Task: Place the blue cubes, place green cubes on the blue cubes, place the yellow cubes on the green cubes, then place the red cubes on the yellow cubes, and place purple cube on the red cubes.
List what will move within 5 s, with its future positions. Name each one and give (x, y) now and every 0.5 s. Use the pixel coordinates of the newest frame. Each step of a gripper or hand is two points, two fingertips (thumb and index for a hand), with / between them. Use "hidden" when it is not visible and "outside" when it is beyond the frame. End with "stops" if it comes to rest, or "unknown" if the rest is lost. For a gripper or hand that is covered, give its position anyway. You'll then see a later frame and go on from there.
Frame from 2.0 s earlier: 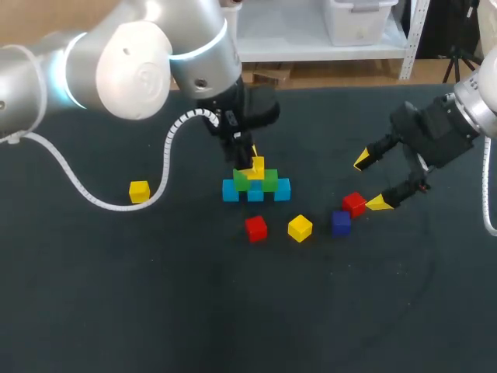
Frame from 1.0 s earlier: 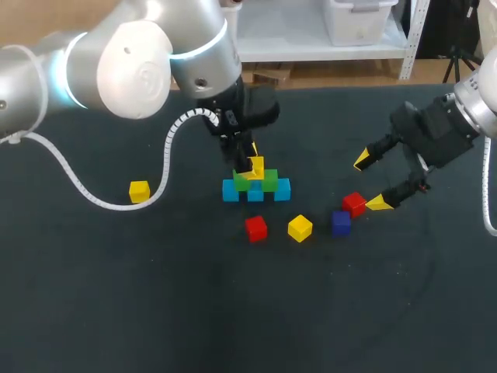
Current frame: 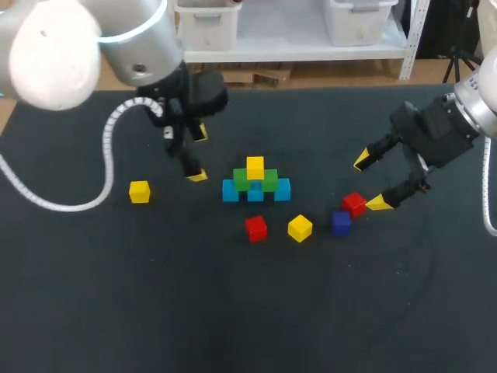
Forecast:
yellow cube: (140, 192) (140, 192) (140, 192) (140, 192) (140, 192) (143, 191) (155, 180) (183, 169) (210, 165) (218, 165) (226, 165)
robot's left gripper: (199, 139)/(199, 177) (143, 166)/(139, 205) (134, 170)/(125, 207) (136, 169)/(127, 204) (134, 178)/(130, 197) (141, 185)/(138, 196) (150, 170)/(150, 182) (179, 160)/(179, 173) (206, 155)/(206, 168) (229, 154)/(229, 166) (229, 153)/(229, 165)

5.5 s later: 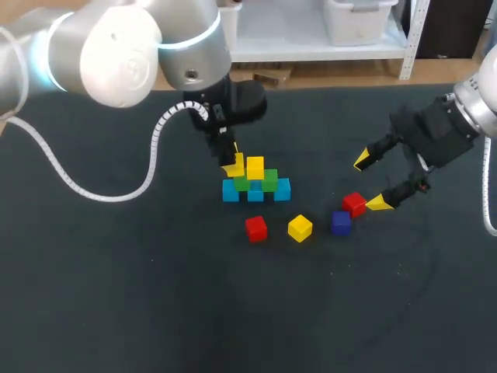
human hand: outside outside outside outside outside outside (346, 34)/(358, 44) (231, 23)/(241, 34) outside outside outside
robot's left gripper: (233, 155)/(232, 167) (234, 156)/(233, 167) (235, 157)/(234, 169) (236, 158)/(235, 170) (236, 159)/(236, 171) (235, 160)/(234, 171) (236, 159)/(235, 170) (236, 157)/(236, 173) (227, 135)/(226, 169) (177, 149)/(170, 185) (147, 150)/(135, 189)

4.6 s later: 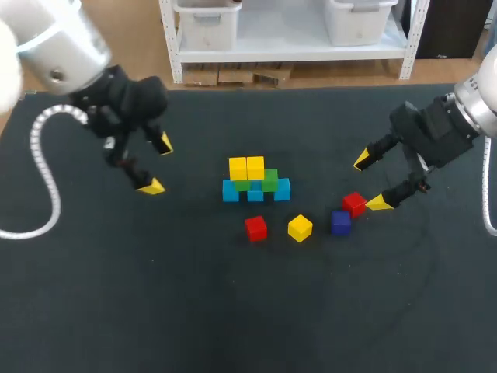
yellow cube: (300, 228) (300, 228) (300, 228) (300, 228) (300, 228) (300, 228) (300, 228) (300, 230) (299, 228) (299, 210) (296, 187)
robot's left gripper: (167, 152)/(159, 189) (146, 150)/(133, 189) stops
robot's right gripper: (369, 205)/(358, 168) (369, 205)/(358, 168) (369, 205)/(358, 168) (369, 218)/(348, 179) (353, 242)/(319, 206) (330, 230)/(295, 198) (319, 237)/(287, 208) (312, 236)/(296, 221) (307, 233)/(296, 222) (304, 214)/(298, 202) (302, 193)/(298, 179)

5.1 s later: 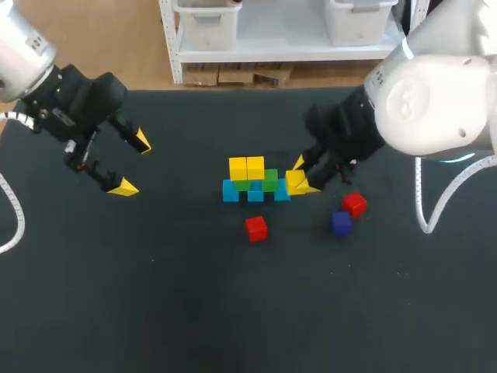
yellow cube: (296, 183) (287, 175) (278, 166) (274, 166) stops
robot's right gripper: (300, 188)/(297, 174) (290, 173)/(288, 160) (282, 171)/(281, 158) (276, 171)/(275, 159) (277, 173)/(276, 160) (276, 173)/(275, 160) (275, 176)/(273, 158) (286, 179)/(283, 143) (335, 195)/(323, 155) (371, 203)/(348, 165) (383, 205)/(355, 170)

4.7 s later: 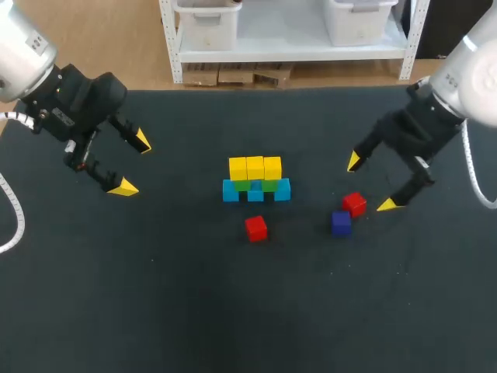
red cube: (354, 204) (354, 204) (354, 204) (354, 204) (351, 203) (349, 193) (341, 168) (315, 152) (282, 151) (264, 153) (265, 155)
robot's right gripper: (378, 208)/(352, 171) (386, 207)/(357, 173) (374, 206)/(351, 181) (365, 208)/(344, 187) (358, 203)/(347, 192) (355, 195)/(346, 184) (350, 169)/(346, 157) (320, 155)/(321, 141) (284, 154)/(285, 139) (266, 157)/(268, 143) (269, 158)/(271, 144)

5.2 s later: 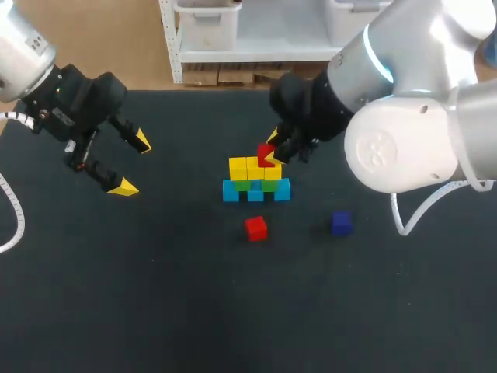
robot's left gripper: (145, 151)/(133, 190) (145, 151)/(133, 190) (145, 151)/(133, 190) (145, 151)/(133, 190) (145, 151)/(133, 190) (145, 151)/(133, 190) (145, 151)/(133, 190) (145, 151)/(133, 190) (145, 151)/(133, 190) (145, 151)/(133, 190) (154, 161)/(143, 200)
robot's right gripper: (270, 159)/(272, 146) (270, 159)/(272, 146) (269, 158)/(271, 145) (268, 158)/(270, 145) (269, 159)/(270, 146) (269, 161)/(270, 146) (268, 167)/(272, 138) (300, 170)/(302, 132) (350, 187)/(350, 149) (371, 196)/(364, 157) (371, 192)/(364, 155)

